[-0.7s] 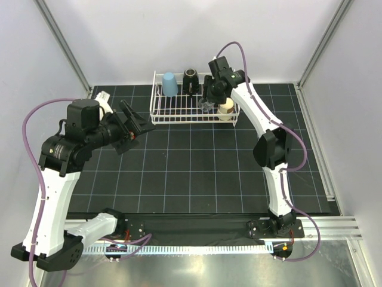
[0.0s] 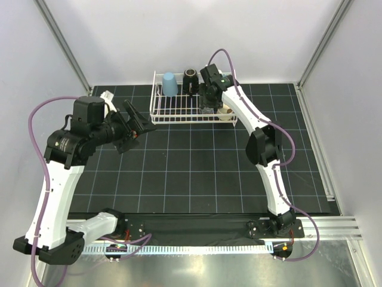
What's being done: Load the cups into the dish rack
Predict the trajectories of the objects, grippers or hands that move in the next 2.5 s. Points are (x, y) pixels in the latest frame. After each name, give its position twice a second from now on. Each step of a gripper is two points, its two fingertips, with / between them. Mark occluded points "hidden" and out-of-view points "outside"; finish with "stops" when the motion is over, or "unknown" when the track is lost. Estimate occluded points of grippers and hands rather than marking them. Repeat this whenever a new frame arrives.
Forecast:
robot's left gripper: (141, 142)/(156, 127) (141, 141)/(157, 127) (142, 141)/(157, 127) (142, 142)/(157, 128) (146, 144)/(161, 130) (155, 150)/(172, 140)
robot's right gripper: (203, 108)/(213, 109) (204, 113)/(214, 112) (204, 112)/(214, 112) (201, 113)/(216, 112) (197, 100)/(216, 99) (220, 119)/(242, 119)

